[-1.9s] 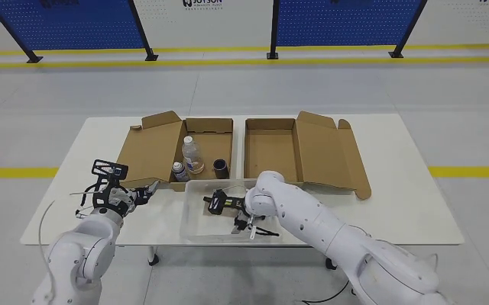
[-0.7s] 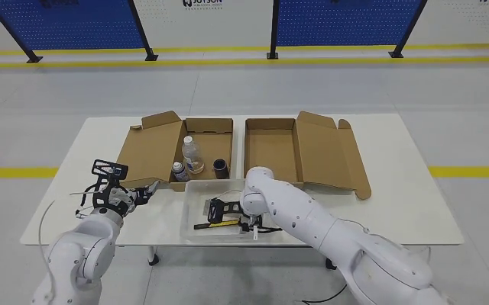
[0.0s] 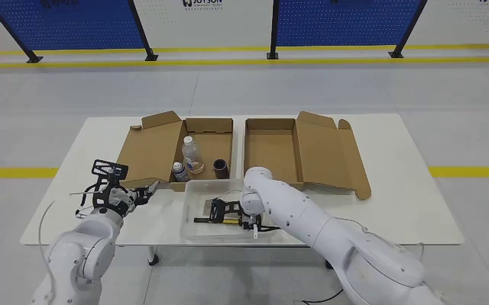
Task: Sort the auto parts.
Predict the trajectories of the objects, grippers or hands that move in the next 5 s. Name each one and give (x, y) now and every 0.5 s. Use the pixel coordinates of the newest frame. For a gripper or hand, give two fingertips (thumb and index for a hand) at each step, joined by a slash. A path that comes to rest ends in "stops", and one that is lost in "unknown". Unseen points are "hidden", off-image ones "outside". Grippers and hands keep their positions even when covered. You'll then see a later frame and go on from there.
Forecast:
yellow and black hammer: (225, 221) (221, 216) (220, 205) (222, 193) (232, 181) (261, 151) (279, 141) (283, 145) (279, 155) (277, 160) (277, 160)
robot's right gripper: (245, 226)/(248, 213) (243, 222)/(245, 212) (240, 217)/(244, 206) (244, 205)/(249, 195) (249, 197)/(255, 188) (268, 162)/(278, 157) (286, 160)/(295, 158) (283, 164)/(292, 163) (281, 164)/(299, 163) (276, 150)/(297, 143) (246, 195)/(268, 164)

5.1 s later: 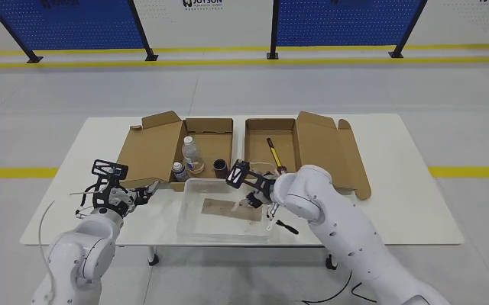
robot's right gripper: (242, 202)/(263, 170) (238, 214)/(251, 189) (240, 214)/(251, 194) (234, 218)/(248, 194) (223, 224)/(236, 197) (230, 217)/(243, 191) (226, 225)/(235, 202) (231, 208)/(240, 190) (235, 206)/(243, 192) (235, 206)/(243, 193) (237, 207)/(241, 201)

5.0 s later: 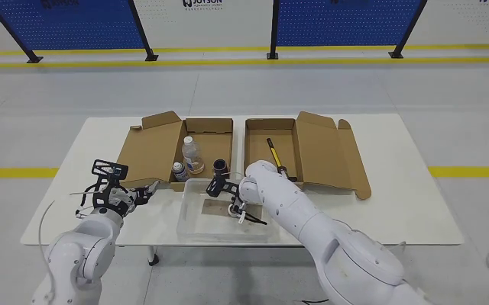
white tape roll: (234, 210) (228, 203) (221, 196) (232, 197) (248, 175) (265, 159) (271, 163) (268, 171) (270, 173) stops
human hand: outside outside outside outside outside outside (477, 202)/(484, 201) (468, 208)/(478, 207) (468, 206)/(479, 205) outside outside
robot's right gripper: (237, 207)/(241, 201) (233, 197)/(233, 197) (225, 188)/(225, 188) (236, 191)/(236, 191) (244, 177)/(245, 176) (277, 150)/(277, 149) (277, 161)/(278, 161) (275, 168)/(276, 168) (274, 171)/(280, 168) (264, 155)/(288, 147) (271, 142)/(305, 136)

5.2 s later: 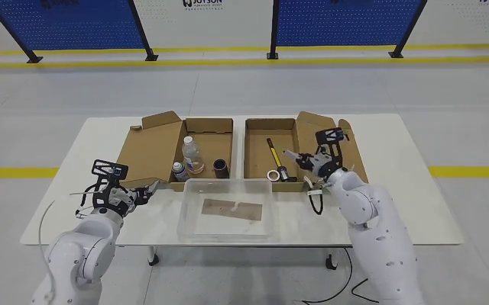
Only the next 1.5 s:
robot's right gripper: (288, 151)/(322, 146) (320, 169)/(354, 163) stops

